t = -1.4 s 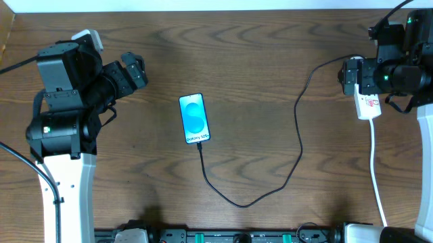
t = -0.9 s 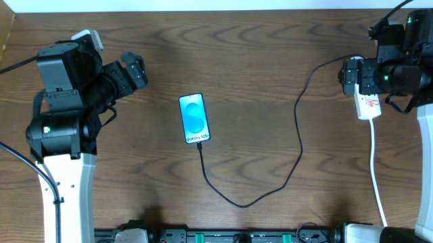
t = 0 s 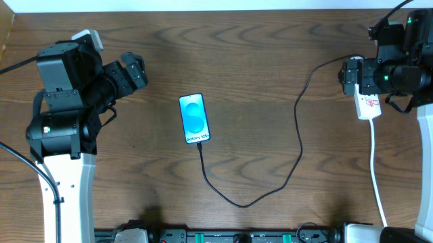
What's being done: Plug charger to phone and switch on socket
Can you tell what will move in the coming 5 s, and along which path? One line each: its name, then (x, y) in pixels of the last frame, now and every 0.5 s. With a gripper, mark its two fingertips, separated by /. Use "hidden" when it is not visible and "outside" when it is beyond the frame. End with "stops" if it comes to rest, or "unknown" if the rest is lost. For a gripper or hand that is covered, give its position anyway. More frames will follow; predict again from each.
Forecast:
left gripper: (139, 62)/(142, 68) (139, 62)/(142, 68) (139, 62)/(142, 68) (139, 62)/(142, 68) (139, 62)/(142, 68) (139, 62)/(142, 68) (139, 62)/(142, 68) (139, 62)/(142, 68) (133, 74)/(145, 78) (121, 93)/(149, 94) (110, 112)/(153, 111)
right gripper: (340, 78)/(340, 74) (343, 74)/(343, 70) (346, 69)/(346, 65) (348, 65)/(348, 60) (341, 102)/(376, 97) (327, 129)/(372, 122) (319, 137)/(361, 129) stops

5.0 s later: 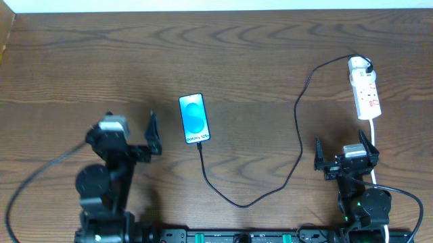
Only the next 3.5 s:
left gripper: (110, 112)/(153, 111) (120, 131)/(160, 131) (122, 135)/(162, 135) stops

